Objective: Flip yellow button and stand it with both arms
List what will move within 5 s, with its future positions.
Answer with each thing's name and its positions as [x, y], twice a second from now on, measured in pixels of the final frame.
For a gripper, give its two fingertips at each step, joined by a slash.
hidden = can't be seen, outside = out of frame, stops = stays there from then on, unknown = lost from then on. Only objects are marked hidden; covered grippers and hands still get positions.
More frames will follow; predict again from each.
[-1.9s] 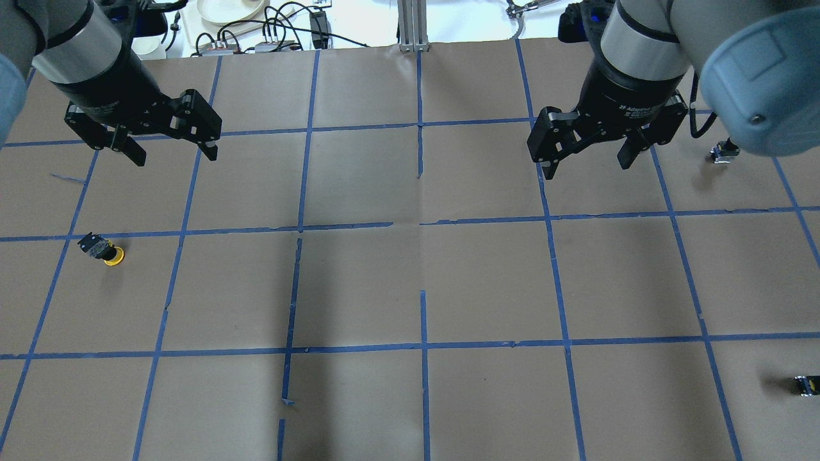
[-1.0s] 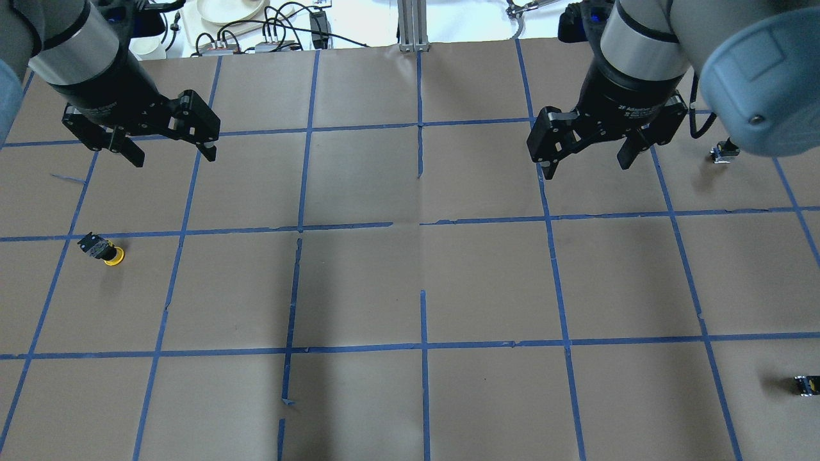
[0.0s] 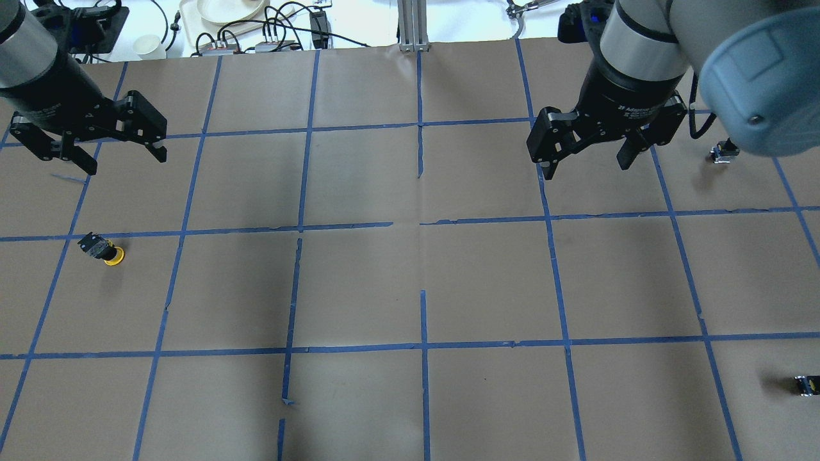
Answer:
yellow push button: [101, 250] [101, 250] [101, 250] [101, 250] [101, 250] [101, 250] [101, 250] [101, 250] [104, 247] [113, 241] [151, 211]
robot's left gripper: [102, 173]/[164, 161] [55, 191]/[114, 181] [47, 205]/[99, 203] [57, 229]/[102, 220] [77, 248]/[120, 241] [83, 248]/[122, 252] [77, 240]/[111, 255] [85, 236]/[109, 260] [95, 241]/[110, 262] [98, 245]/[105, 255] [141, 212]/[148, 218]

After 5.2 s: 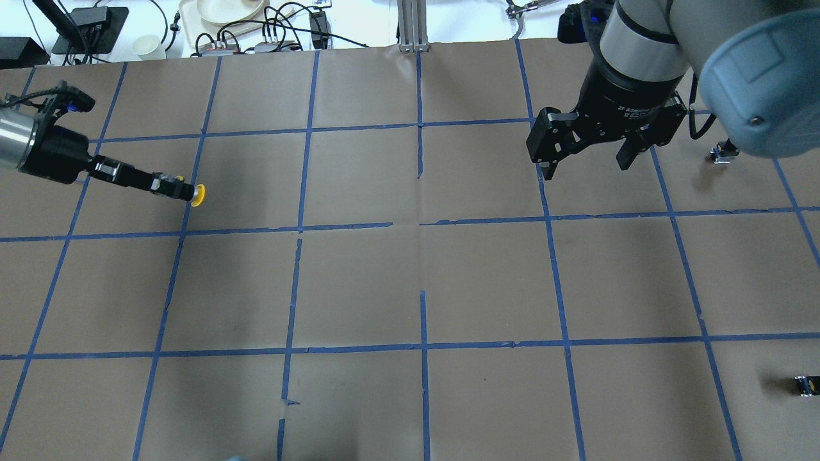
yellow push button: [178, 190] [277, 108] [337, 69] [377, 59] [394, 66] [405, 71] [414, 74] stops
robot's left gripper: [177, 187]/[184, 189] [276, 111]/[280, 100] [344, 72]/[344, 52] [373, 71]/[373, 51] [389, 75]/[388, 55] [400, 82]/[400, 62] [409, 85]/[409, 66] stops
robot's right gripper: [552, 172]/[623, 163] [551, 172]/[622, 163] [556, 170]/[627, 160] [624, 119]/[693, 124] [701, 67]/[741, 118] [673, 36]/[680, 114] outside/[578, 82] [493, 15]/[500, 92] [461, 37]/[472, 111] [430, 32]/[442, 105] [428, 38]/[440, 100]

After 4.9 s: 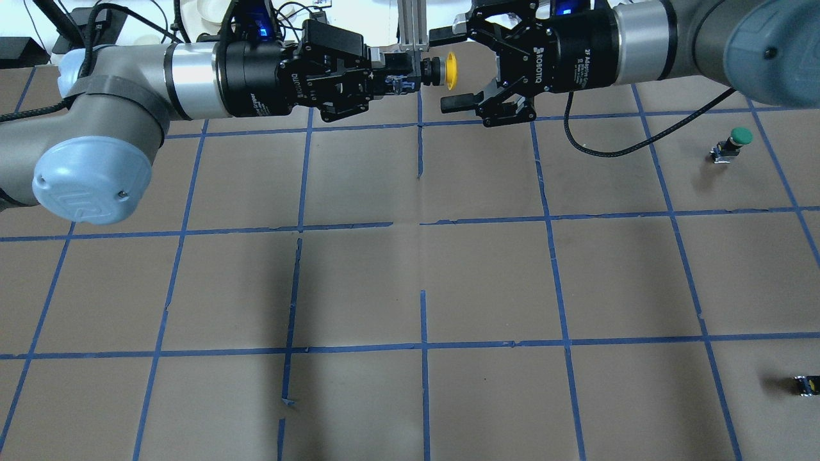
yellow push button: [416, 72] [418, 72] [419, 72] [428, 95] [481, 175] [595, 222] [680, 241] [722, 248] [752, 253] [767, 256] [777, 258]
robot's left gripper: [409, 82]/[410, 63] [409, 81]/[410, 62] [408, 85]/[409, 61] [392, 98]/[393, 47] [360, 129]/[374, 87] [289, 159]/[324, 131] [220, 181]/[273, 168] [152, 183]/[215, 174] [153, 184]/[217, 177] [156, 189]/[219, 183] [155, 193]/[219, 187]
robot's right gripper: [428, 37]/[440, 101] [425, 54]/[432, 85] [426, 53]/[432, 84] [429, 69]/[438, 97] [479, 160]/[496, 170] [595, 219]/[612, 210] [692, 236]/[701, 220] [762, 258]/[764, 237] [777, 256]/[775, 234] [783, 264]/[782, 242] [794, 265]/[794, 244]

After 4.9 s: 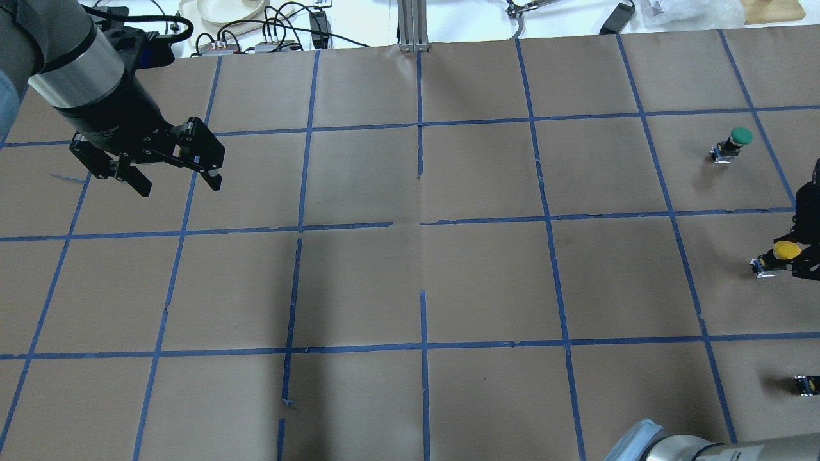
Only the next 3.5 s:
robot's right gripper: [792, 266]/[792, 245] [796, 266]/[797, 245] [790, 262]/[791, 242] [792, 271]/[797, 229] outside outside [692, 129]/[749, 109] [566, 145]/[636, 143]

